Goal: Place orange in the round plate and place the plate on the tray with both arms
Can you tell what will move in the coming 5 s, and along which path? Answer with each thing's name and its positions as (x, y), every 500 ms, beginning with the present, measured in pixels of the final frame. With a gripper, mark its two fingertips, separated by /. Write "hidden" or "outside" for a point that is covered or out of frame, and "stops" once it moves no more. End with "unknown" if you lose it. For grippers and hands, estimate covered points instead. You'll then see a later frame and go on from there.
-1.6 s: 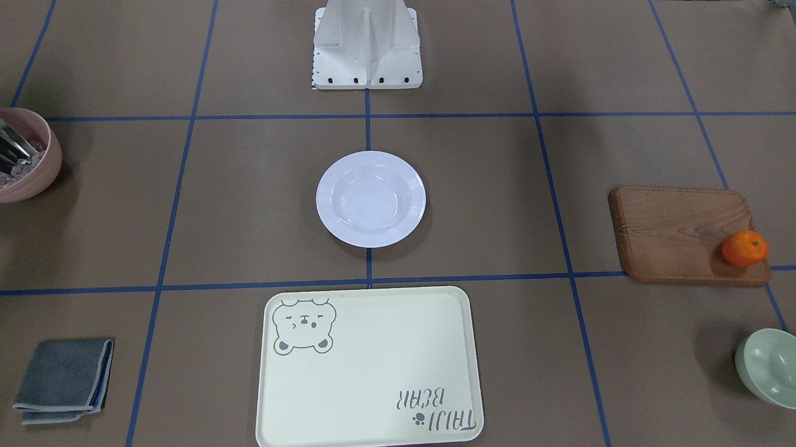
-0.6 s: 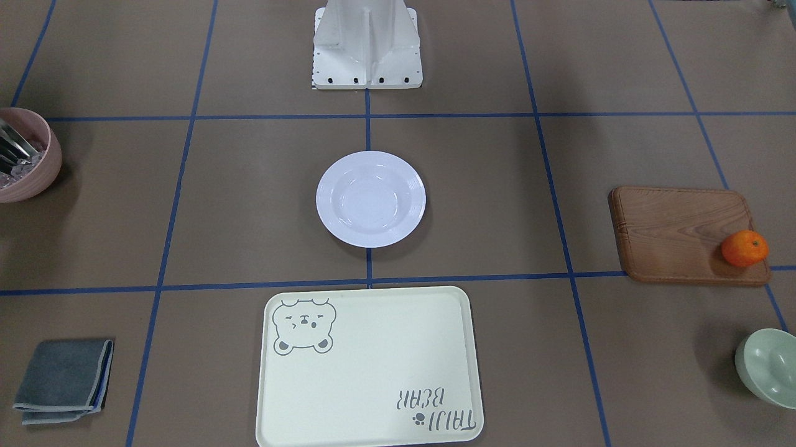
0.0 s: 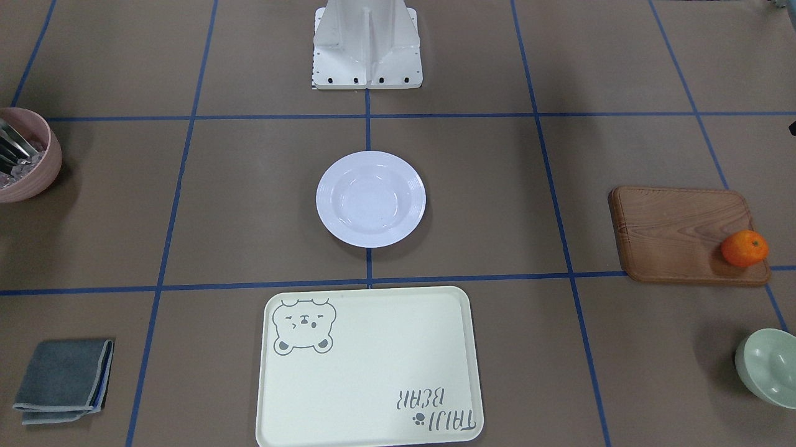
orange: (744, 248) (744, 248) (744, 248) (744, 248) (744, 248) (744, 248) (744, 248) (744, 248) (720, 246) (691, 243) (604, 229)
robot's left gripper: outside/(794, 133) outside/(794, 132) outside/(768, 147) (787, 178)/(743, 173) (792, 219)/(748, 215) (775, 242)/(729, 240) (771, 246)/(726, 244) (761, 246)/(718, 244) (751, 249)/(717, 247) (725, 248)/(693, 249) (603, 213)/(572, 218)

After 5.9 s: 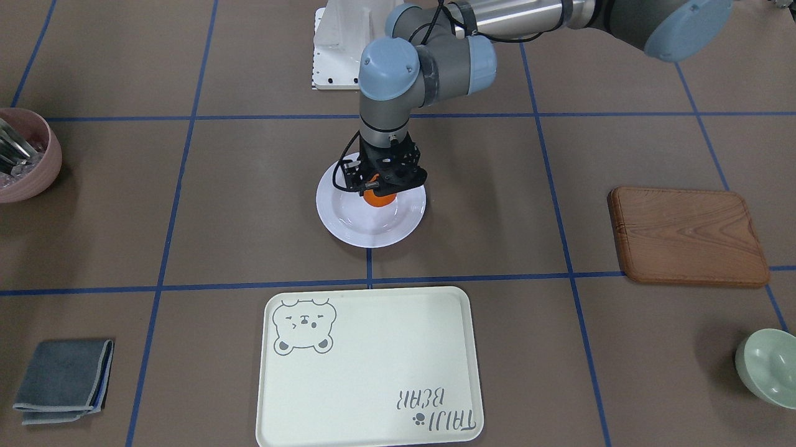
robot's left gripper: (397, 181)/(365, 189) (386, 188)/(355, 195) (390, 186)/(350, 194) (428, 180)/(386, 186) (507, 180)/(464, 182) (557, 183)/(514, 186) (561, 184)/(518, 187) (563, 183)/(520, 186) (568, 181)/(525, 185) stops
robot's right gripper: outside outside outside (88, 186)/(46, 201) (243, 181)/(206, 190) (316, 177)/(288, 184) (328, 180)/(306, 187) (336, 179)/(315, 187) (342, 179)/(322, 187) (343, 179)/(324, 187) (344, 181)/(329, 187)

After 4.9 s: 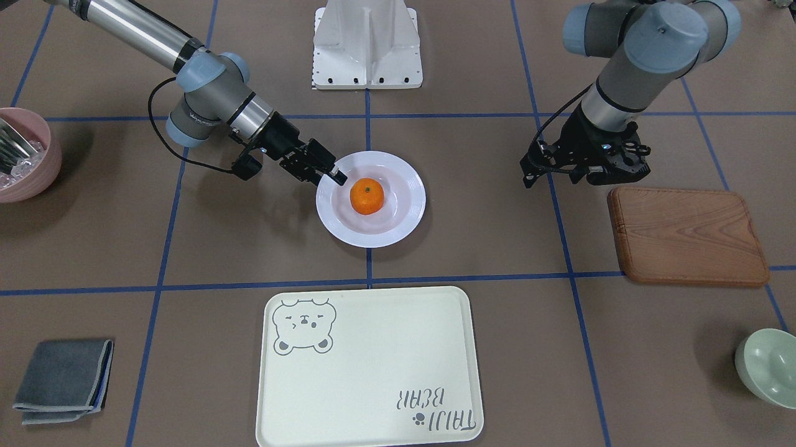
orange: (367, 196) (374, 197) (381, 199) (393, 216) (393, 256) (384, 311) (378, 354) (380, 363) (381, 371) stops
white round plate: (371, 199) (377, 200) (383, 201) (382, 209) (379, 243) (373, 296) (370, 337) (373, 346) (376, 355) stops
robot's left gripper: (570, 180)/(528, 183) (574, 180)/(531, 184) (575, 180)/(532, 184) (575, 180)/(533, 184) (575, 180)/(532, 184) (579, 180)/(536, 184) (586, 176)/(543, 179) stops
robot's right gripper: (344, 180)/(327, 187) (345, 183)/(336, 186) (345, 183)/(343, 183) (348, 182)/(348, 182) (339, 199)/(339, 199) (334, 247)/(334, 247) (347, 295)/(347, 295) (355, 312)/(355, 312) (361, 308)/(358, 304) (356, 246)/(346, 245) (320, 218)/(300, 223)

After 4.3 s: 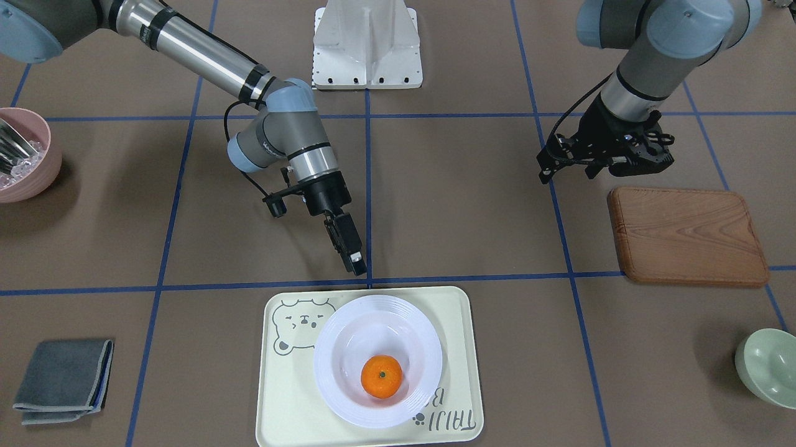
robot's left gripper: (586, 176)/(544, 179) (587, 176)/(544, 180) (595, 176)/(552, 179) (665, 178)/(617, 176) (786, 179)/(730, 171) outside/(781, 160) outside/(791, 153) outside/(792, 158) stops
robot's right gripper: (361, 275)/(354, 272) (345, 221)/(329, 224) (262, 233)/(236, 238) (130, 242)/(93, 253) (7, 224)/outside outside outside outside outside outside outside

